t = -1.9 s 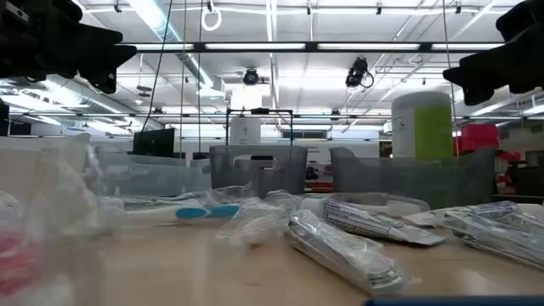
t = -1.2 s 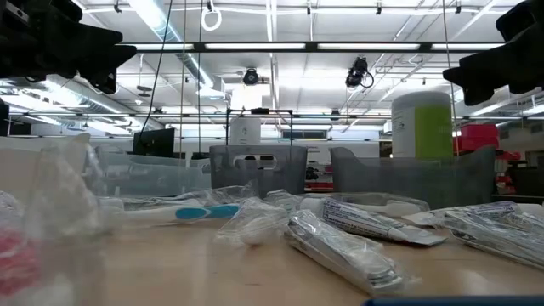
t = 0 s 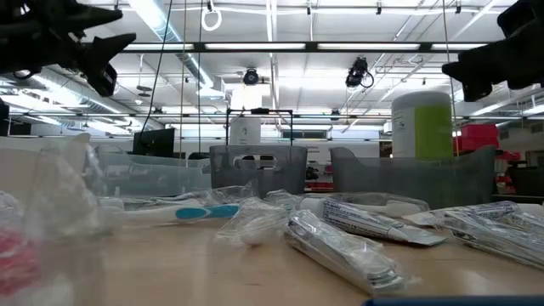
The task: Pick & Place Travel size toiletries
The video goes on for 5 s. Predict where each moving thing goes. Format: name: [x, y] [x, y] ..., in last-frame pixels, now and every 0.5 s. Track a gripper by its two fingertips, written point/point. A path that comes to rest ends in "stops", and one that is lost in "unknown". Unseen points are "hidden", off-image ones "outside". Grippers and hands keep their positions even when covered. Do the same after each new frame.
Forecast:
wrapped blue and white toothbrush: [157, 214] [157, 214] [157, 214] [157, 214] [157, 214] [152, 214] [140, 213] [134, 212] [136, 212] [187, 124] [211, 140]
wrapped pink and white toothbrush: [17, 259] [17, 259] [17, 259] [17, 259] [17, 259] [17, 259] [30, 263] [38, 265] stops
robot's left gripper: [136, 38]/[123, 19] [166, 1]/outside [217, 14]/outside [203, 116]/[195, 95] [186, 185]/[183, 173] [178, 223]/[173, 221] [193, 181]/[191, 179] [168, 202]/[169, 202] [163, 234]/[160, 239] [205, 129]/[204, 128] [269, 119]/[272, 119]
robot's right gripper: [457, 58]/[442, 68] outside outside/[368, 7] [417, 47]/[381, 67] [390, 55]/[364, 70] [392, 58]/[366, 73] stops

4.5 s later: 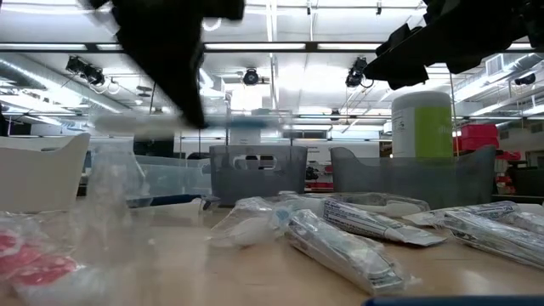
wrapped blue and white toothbrush: [187, 124] [211, 140] [234, 156] [258, 172] hidden hidden hidden hidden hidden hidden hidden
dark blue razor: [163, 202] [163, 202] [163, 202] [163, 202] [163, 202] [163, 202] [163, 202] [163, 202] [161, 202] [141, 106] hidden
robot's left gripper: [205, 129]/[204, 128] [269, 119]/[272, 119] [274, 168]/[279, 167] [257, 162]/[268, 162] [229, 85]/[230, 82] [152, 73]/[143, 68] [170, 122]/[167, 116] [188, 179]/[185, 179] [170, 213]/[165, 215] [159, 120]/[157, 118] outside
robot's right gripper: [393, 58]/[366, 73] [392, 59]/[367, 74] [394, 61]/[367, 76] [394, 62]/[367, 77] [389, 47]/[363, 66] [376, 7]/[353, 35] outside/[342, 29] [346, 42]/[336, 63] [347, 51]/[339, 70] [351, 61]/[342, 79] [355, 73]/[346, 88]

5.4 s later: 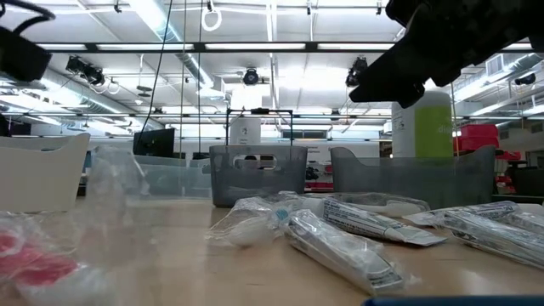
wrapped metal nail clipper: [522, 224] [522, 224] [522, 224] [522, 224] [522, 224] [522, 224] [522, 224] [520, 225] [517, 224] [515, 224] [442, 180]
robot's left gripper: outside outside outside outside [156, 105]/[133, 94] [171, 89]/[147, 73] [164, 73]/[136, 53] [157, 88]/[134, 77] [164, 89]/[143, 78] [190, 73]/[175, 57] [267, 56]/[277, 33]
robot's right gripper: [358, 83]/[351, 97] [358, 82]/[351, 97] [366, 90]/[356, 105] [381, 93]/[366, 106] [436, 71]/[393, 93] [522, 36]/[431, 63] outside/[496, 185] outside outside/[512, 172] outside/[506, 241] [507, 164]/[490, 163]

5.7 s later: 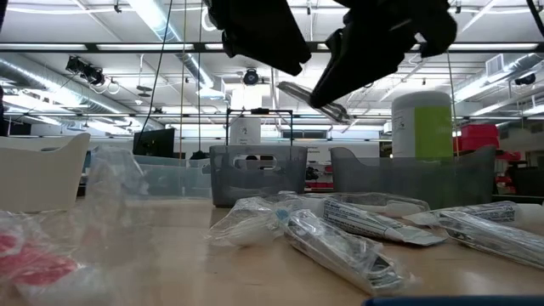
wrapped metal nail clipper: [313, 102] [294, 84] [292, 85] [280, 92] [222, 88] [165, 76] [160, 104] [155, 132] [151, 155] hidden hidden
robot's left gripper: [299, 71]/[307, 59] [284, 88]/[289, 80] [285, 87]/[287, 83] [271, 97]/[274, 95] [215, 91]/[217, 90] [159, 77]/[161, 77] [138, 146]/[141, 146] [139, 157]/[145, 158] [167, 129]/[173, 127] [196, 73]/[198, 64] [219, 102]/[214, 92]
robot's right gripper: [314, 104]/[311, 104] [293, 83]/[292, 84] [293, 84]/[292, 85] [302, 94]/[300, 94] [330, 86]/[324, 86] [341, 80]/[332, 84] [332, 77]/[326, 81] [330, 67]/[322, 75] [329, 59]/[319, 69] [331, 62]/[322, 72] [330, 62]/[323, 73]

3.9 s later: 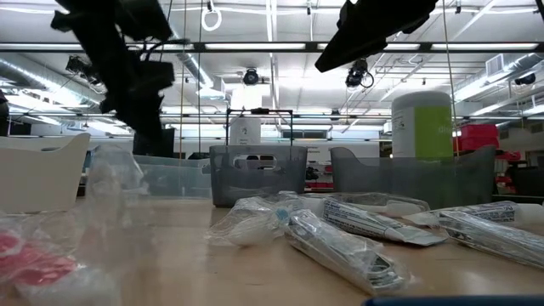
small white toothpaste tube: [478, 214] [478, 214] [478, 214] [478, 214] [478, 214] [478, 214] [478, 214] [479, 215] [478, 217] [425, 141] [403, 148]
robot's left gripper: [156, 142]/[162, 141] [197, 81]/[200, 73] [211, 83]/[208, 72] [231, 136]/[224, 132] [240, 134]/[232, 135] [244, 137]/[239, 137] [248, 133]/[242, 133] [256, 123]/[250, 128] [255, 123]/[250, 128] [256, 122]/[250, 128] [270, 101]/[265, 107]
robot's right gripper: [327, 57]/[318, 68] [331, 62]/[321, 72] [331, 62]/[322, 73] [329, 73]/[326, 84] [339, 76]/[333, 94] [347, 105]/[342, 121] [400, 98]/[383, 120] [514, 203]/[478, 204] [507, 234]/[481, 231] [428, 142]/[420, 149] [390, 136]/[391, 135]

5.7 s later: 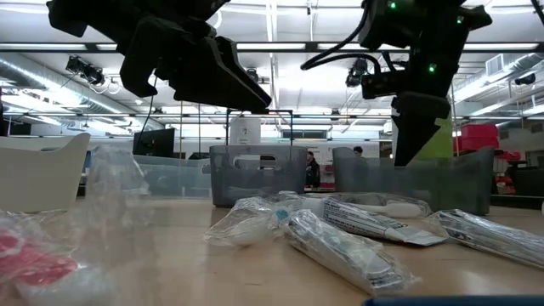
robot's left gripper: [270, 102]/[264, 108] [270, 102]/[266, 105] [268, 105]/[268, 102] [265, 109]/[269, 96] [265, 110]/[269, 95] [265, 109]/[269, 95] [266, 108]/[268, 97] [266, 108]/[268, 97] [261, 104]/[257, 89] [224, 82]/[205, 56] [207, 16]/outside
robot's right gripper: [398, 169]/[398, 165] [368, 107]/[375, 113] [362, 60]/[361, 79] [332, 50]/[331, 60] [319, 49]/[318, 57] [318, 54]/[318, 65] [348, 89]/[345, 104] [351, 105]/[348, 120] [330, 84]/[326, 100] [318, 91]/[316, 101] [317, 90]/[315, 99]

